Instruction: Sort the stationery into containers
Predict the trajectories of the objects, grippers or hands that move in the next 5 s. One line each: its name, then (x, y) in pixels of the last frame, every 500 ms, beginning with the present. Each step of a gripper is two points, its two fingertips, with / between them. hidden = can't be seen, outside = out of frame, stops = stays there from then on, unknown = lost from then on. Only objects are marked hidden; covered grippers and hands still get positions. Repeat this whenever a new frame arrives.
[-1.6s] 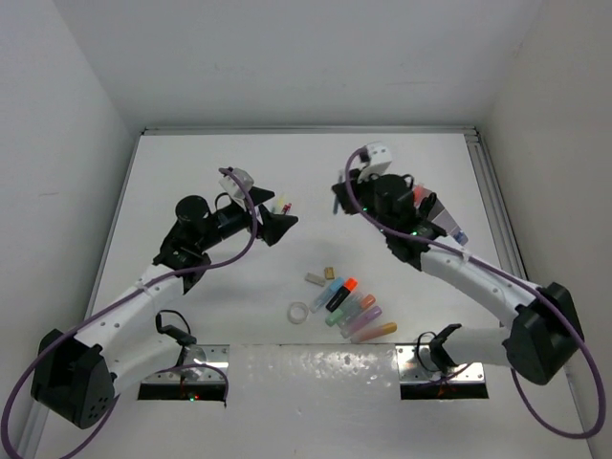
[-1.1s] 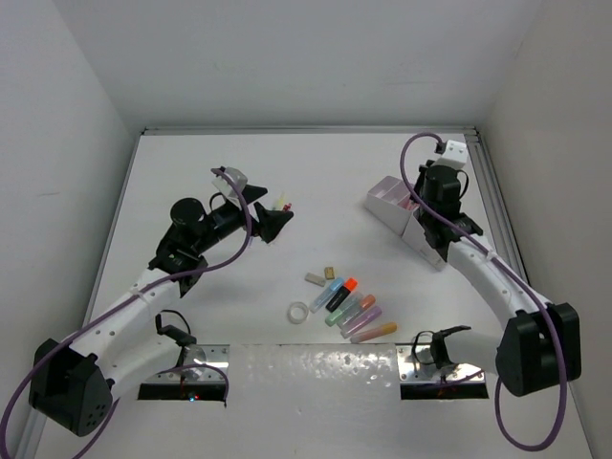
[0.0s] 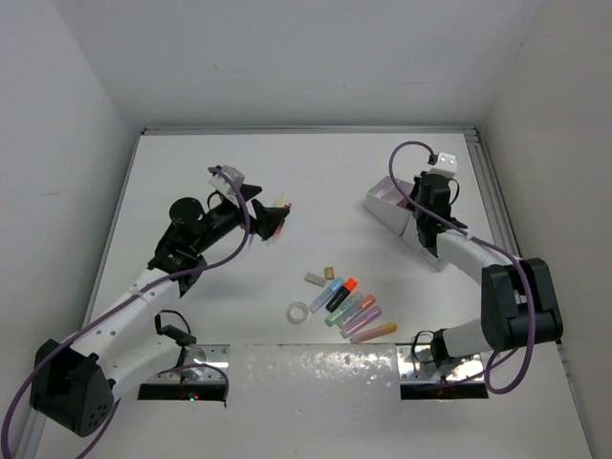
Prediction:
blue pen: (254, 228) (254, 228) (254, 228) (254, 228) (252, 227) (249, 226) (258, 179) (304, 172) (308, 184) hidden hidden
robot's left gripper: (263, 188)/(288, 209) (261, 187)/(287, 207) (267, 200)/(279, 205) (248, 211)/(264, 216) (244, 221)/(258, 226) (249, 224)/(250, 224) (260, 177)/(262, 178) (307, 174)/(308, 175) (313, 182)/(314, 183) (310, 177)/(323, 195) (277, 184)/(299, 201)
robot's right gripper: (417, 190)/(419, 190) (411, 186)/(424, 190) (405, 167)/(414, 168) (353, 194)/(369, 190) (352, 205)/(368, 201) (355, 202)/(371, 199) (345, 202)/(363, 199) (319, 164)/(339, 164) (313, 166)/(329, 169) (322, 169)/(324, 169) (421, 150)/(423, 150)

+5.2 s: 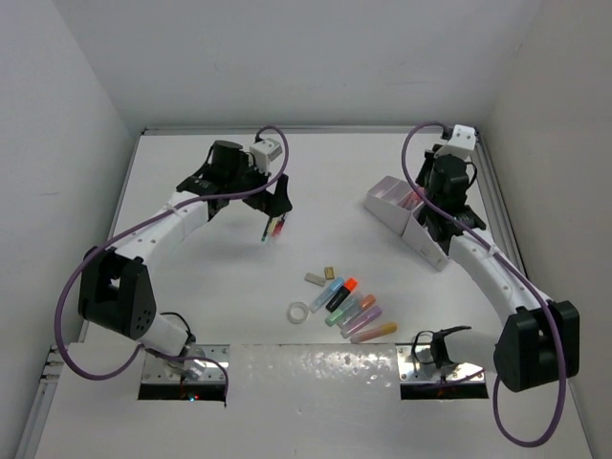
green pen: (269, 221) (269, 221) (269, 221) (269, 221) (269, 221) (267, 220) (264, 219) (263, 200) (300, 163) (308, 174) (322, 175)
robot's left gripper: (269, 192)/(292, 207) (263, 197)/(288, 211) (260, 203)/(270, 207) (259, 215)/(268, 219) (264, 213)/(273, 217) (266, 217)/(272, 220) (264, 218)/(270, 221) (263, 212)/(264, 212) (300, 163)/(301, 165) (309, 174)/(310, 176) (319, 179)/(320, 180)
robot's right gripper: (431, 158)/(433, 159) (425, 179)/(427, 179) (413, 177)/(434, 182) (402, 161)/(425, 163) (407, 168)/(430, 170) (408, 174)/(431, 176) (409, 176)/(433, 179) (402, 184)/(425, 185) (326, 167)/(345, 166) (311, 164)/(322, 166) (321, 159)/(323, 160)

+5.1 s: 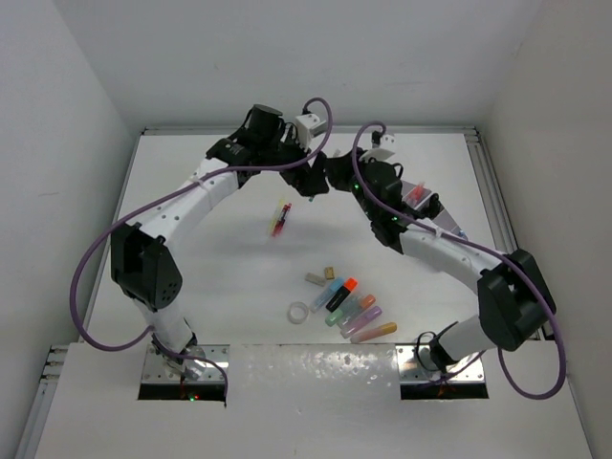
green pen: (324, 175) hidden hidden hidden (413, 202) hidden hidden hidden hidden hidden hidden
yellow pen: (275, 214) (275, 214) (275, 214) (273, 212) (271, 209) (269, 188) (311, 156) (326, 172) (332, 173) hidden hidden
robot's left gripper: (313, 172)/(329, 190) (266, 187)/(288, 197) (263, 208)/(275, 212) (262, 219)/(273, 223) (267, 212)/(273, 214) (267, 201)/(269, 202) (317, 164)/(318, 165) (325, 177)/(326, 178) (318, 170)/(337, 187) (270, 188)/(295, 200) (265, 205)/(283, 214)
robot's right gripper: (327, 158)/(330, 159) (428, 144)/(430, 144) (429, 177)/(432, 178) (412, 176)/(431, 182) (416, 161)/(439, 166) (391, 164)/(414, 165) (329, 153)/(352, 155) (328, 151)/(341, 154) (342, 151)/(345, 152) (417, 152)/(420, 153) (413, 172)/(422, 173)

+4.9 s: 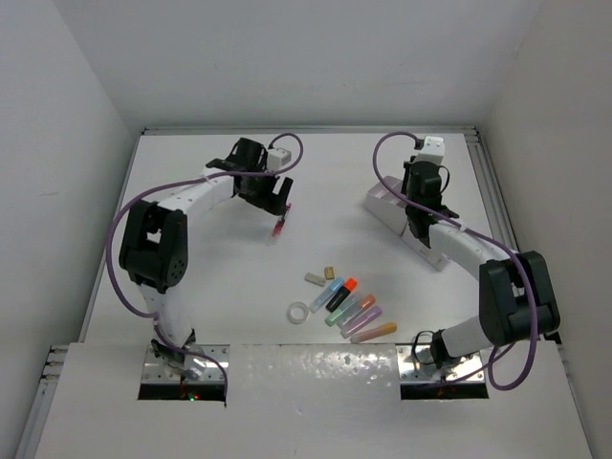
red pen: (278, 223) (278, 223) (269, 220) (263, 214) (287, 170) (312, 177) (325, 180) hidden hidden hidden (414, 200)
dark pink pen: (282, 223) (282, 223) (282, 223) (282, 223) (282, 223) (282, 223) (282, 223) (282, 223) (282, 223) (291, 201) (302, 177)
robot's left gripper: (263, 202)/(284, 213) (267, 221)/(278, 227) (268, 218)/(272, 220) (263, 212)/(265, 213) (296, 160)/(297, 161) (320, 171)/(321, 173) (311, 167)/(331, 184) (276, 194)/(297, 206) (268, 222)/(285, 231) (275, 223)/(277, 224) (293, 194)/(294, 194)
robot's right gripper: (416, 172)/(419, 172) (409, 165)/(432, 168) (413, 153)/(437, 157) (391, 163)/(416, 163) (332, 165)/(354, 166) (319, 152)/(336, 156) (339, 153)/(340, 154) (425, 144)/(427, 145) (419, 174)/(422, 174) (408, 176)/(429, 180) (366, 169)/(387, 172)

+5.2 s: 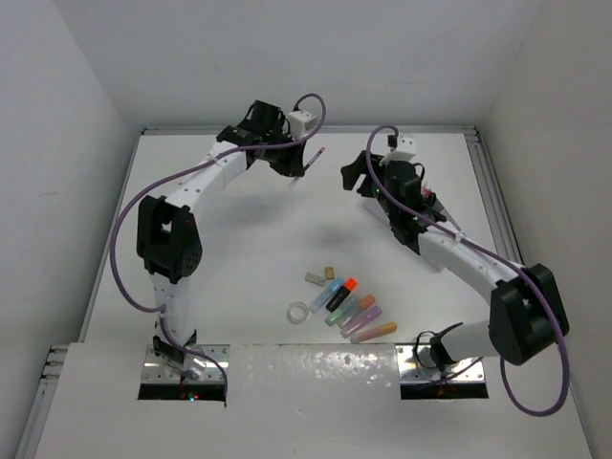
dark pink pen: (306, 167) (321, 172) (359, 170) hidden hidden hidden hidden hidden (416, 201) stops
robot's left gripper: (304, 174)/(305, 175) (321, 179)/(322, 180) (308, 171)/(328, 189) (279, 158)/(303, 174) (277, 161)/(301, 176) (276, 161)/(300, 177) (271, 162)/(296, 176) (238, 157)/(267, 169) (142, 153)/(181, 154) (123, 187)/(165, 187) (136, 181)/(177, 183)
robot's right gripper: (344, 168)/(368, 171) (323, 157)/(340, 164) (338, 161)/(340, 161) (422, 155)/(424, 155) (415, 178)/(417, 178) (408, 174)/(427, 177) (385, 184)/(390, 183) (353, 244)/(367, 245) (357, 255)/(375, 259) (354, 258)/(365, 262) (350, 268)/(359, 272)

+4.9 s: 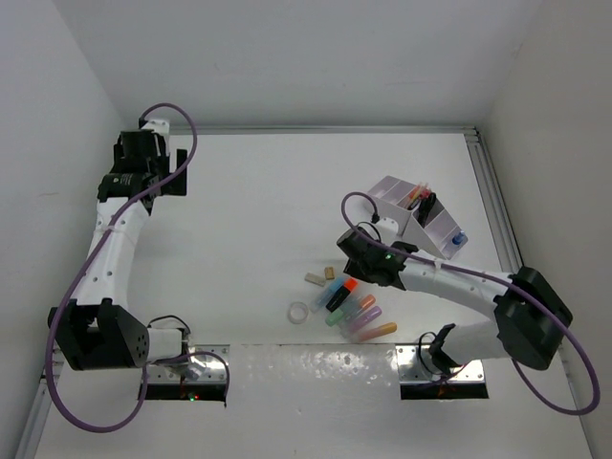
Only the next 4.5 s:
blue highlighter: (326, 295) (326, 295) (326, 295) (326, 295) (326, 295) (326, 295) (351, 249) (378, 203) (457, 214) (445, 225)
robot's left gripper: (136, 181)/(176, 184) (138, 179)/(179, 182) (144, 179)/(184, 182) (146, 179)/(186, 182) (146, 180)/(186, 183) (145, 180)/(185, 183) (145, 180)/(185, 183) (145, 179)/(185, 182) (147, 167)/(187, 171) (150, 171)/(189, 175)
robot's right gripper: (350, 266)/(359, 269) (340, 270)/(351, 273) (326, 276)/(339, 282) (327, 282)/(338, 288) (324, 285)/(334, 290) (326, 286)/(332, 288) (325, 271)/(331, 272) (380, 195)/(386, 197) (463, 204)/(469, 207) (451, 208)/(457, 212)

